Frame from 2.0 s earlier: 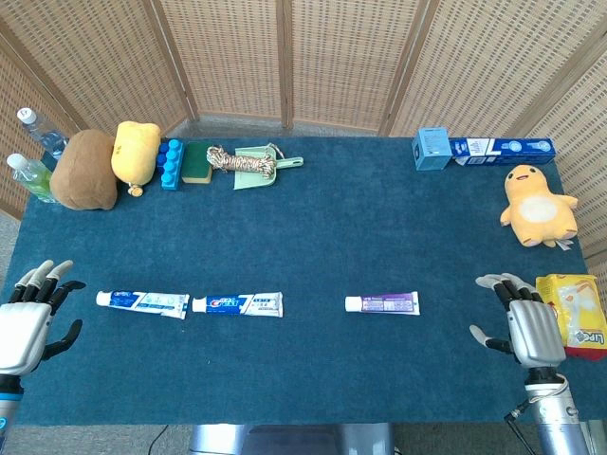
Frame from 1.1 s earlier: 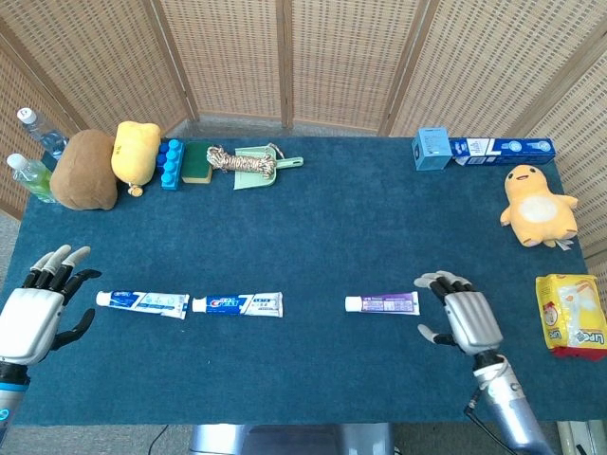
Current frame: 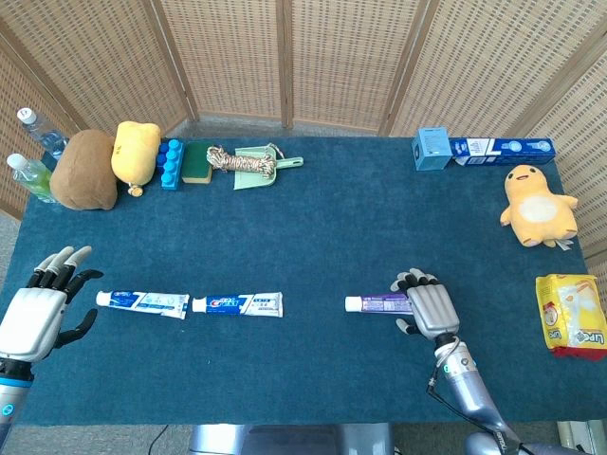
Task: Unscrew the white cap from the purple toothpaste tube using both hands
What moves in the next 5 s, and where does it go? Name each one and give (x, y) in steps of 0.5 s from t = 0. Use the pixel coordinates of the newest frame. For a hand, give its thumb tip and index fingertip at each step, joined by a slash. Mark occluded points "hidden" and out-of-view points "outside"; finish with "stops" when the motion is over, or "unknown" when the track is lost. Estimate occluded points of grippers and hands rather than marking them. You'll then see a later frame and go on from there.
purple toothpaste tube with white cap: (383, 303) (381, 306) (374, 305) (373, 302) (377, 302) (380, 308) (366, 320) (342, 328) (320, 335) (305, 337) (300, 338)
left robot hand: (95, 310)/(102, 274) (87, 312)/(95, 275) (80, 315)/(86, 276) (86, 314)/(92, 274) (104, 310)/(113, 271) (139, 305)/(154, 269) (186, 309)/(207, 278) (221, 315)/(244, 285) (243, 322)/(268, 291) (253, 325)/(280, 295) (260, 326)/(281, 301)
right robot hand: (398, 320)/(392, 288) (391, 318)/(387, 294) (384, 315)/(382, 297) (387, 315)/(383, 296) (403, 319)/(389, 294) (412, 325)/(393, 300) (400, 335)/(378, 310) (366, 342)/(353, 318) (335, 345)/(330, 325) (316, 345)/(315, 327) (309, 346)/(309, 328)

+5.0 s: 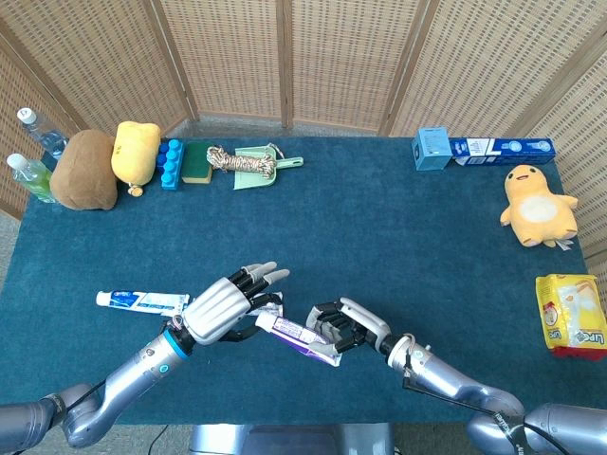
purple toothpaste tube with white cap: (300, 338) (300, 338) (302, 340) (302, 341) (305, 344) (305, 338) (299, 343) (297, 347) (298, 347) stops
left robot hand: (260, 326)/(281, 301) (261, 324)/(278, 307) (260, 323)/(277, 308) (261, 321)/(276, 309) (259, 319)/(272, 311) (253, 318)/(280, 294) (258, 326)/(282, 302) (259, 330)/(274, 314) stops
right robot hand: (309, 346)/(309, 328) (309, 347)/(309, 328) (312, 350)/(311, 332) (311, 351)/(311, 333) (314, 351)/(315, 335) (313, 346)/(316, 330) (307, 351)/(309, 334) (305, 355)/(307, 338) (306, 356)/(309, 339) (309, 360)/(312, 342) (308, 362)/(312, 344)

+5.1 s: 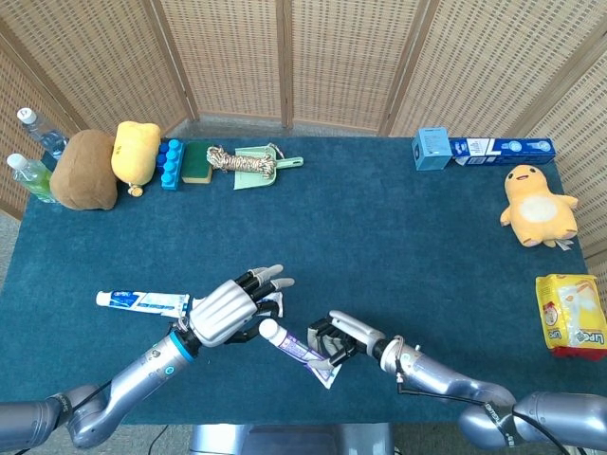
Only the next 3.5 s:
purple toothpaste tube with white cap: (301, 352) (304, 353) (302, 355) (324, 322) (347, 297) (361, 281) stops
left robot hand: (262, 326)/(275, 316) (266, 321)/(272, 316) (268, 324)/(288, 304) (222, 298)/(243, 262) (162, 291)/(174, 250) (104, 297)/(107, 253) (94, 299)/(97, 255) (67, 318)/(73, 283)
right robot hand: (308, 363)/(312, 345) (310, 361)/(313, 345) (305, 363)/(309, 347) (329, 331)/(335, 317) (358, 308)/(358, 292) (386, 296)/(373, 276) (385, 273)/(383, 244) (439, 273)/(435, 246)

